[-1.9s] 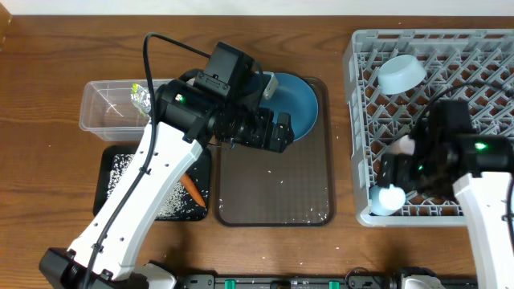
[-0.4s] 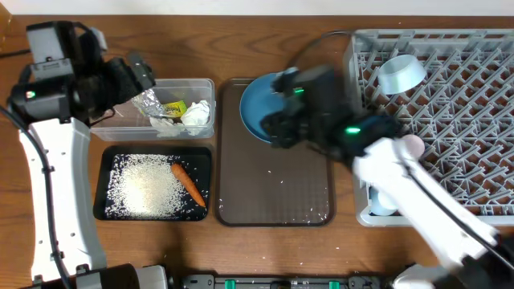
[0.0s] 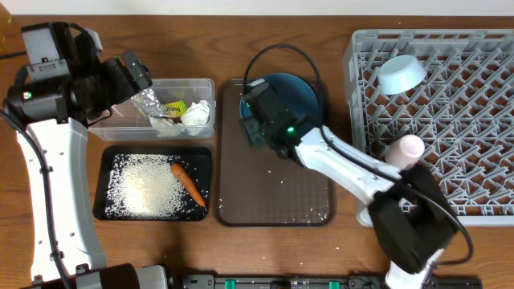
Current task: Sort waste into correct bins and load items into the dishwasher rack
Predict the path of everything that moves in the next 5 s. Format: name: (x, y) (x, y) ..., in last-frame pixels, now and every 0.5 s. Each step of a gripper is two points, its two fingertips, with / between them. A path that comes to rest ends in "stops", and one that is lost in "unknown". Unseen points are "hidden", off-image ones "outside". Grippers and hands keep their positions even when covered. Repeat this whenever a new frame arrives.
large dark blue bowl: (279, 108) (279, 108) (279, 108) (280, 107) (280, 108) (296, 97) (374, 66) (456, 77) (453, 86) (459, 93) (470, 116)
robot's right gripper: (246, 124)/(267, 115) (242, 130)/(261, 122) (238, 123)/(255, 116) (235, 126)/(250, 119) (246, 121)/(246, 121) (235, 112)/(235, 112) (375, 65)/(375, 65) (465, 68)/(465, 68) (456, 74)/(456, 74) (472, 79)/(472, 79) outside/(512, 112)

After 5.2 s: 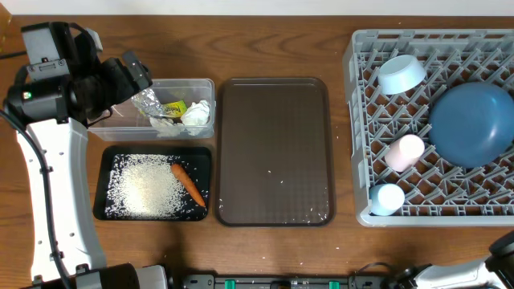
robot's right gripper: outside outside (422, 82)/(458, 94) (364, 92)/(407, 88) (365, 93)/(408, 88) (365, 93)/(408, 88) (365, 93)/(408, 88) (397, 78)/(453, 74) (459, 125)/outside (473, 235)/outside (451, 237)/outside

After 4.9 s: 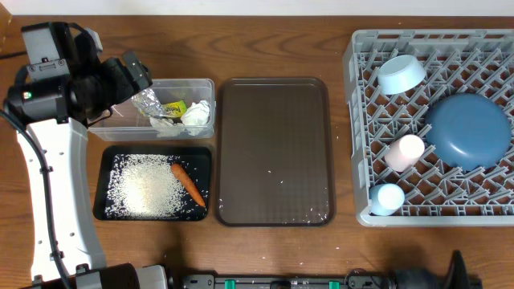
robot's left gripper: (112, 92)/(149, 71) (112, 92)/(149, 71) (112, 92)/(149, 71) (112, 92)/(149, 71) (112, 92)/(149, 71) (112, 92)/(149, 71) (112, 92)/(149, 71) (98, 89)/(140, 69) (87, 142)/(145, 137) (125, 215)/(174, 215) (140, 187)/(184, 189)
robot's right gripper: (458, 249)/outside (430, 178)/(493, 175) (399, 155)/(447, 151) (365, 167)/(408, 163) stops

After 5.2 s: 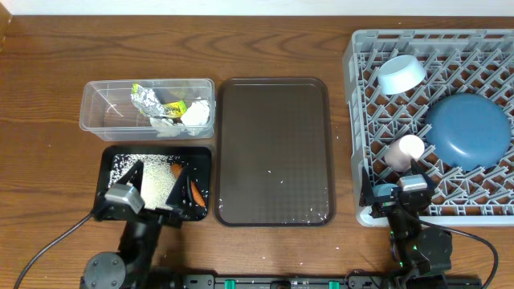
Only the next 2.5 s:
robot's left gripper: (144, 161)/(188, 168) (161, 158)/(199, 164) (152, 164)/(193, 165) (156, 163)/(198, 167) stops

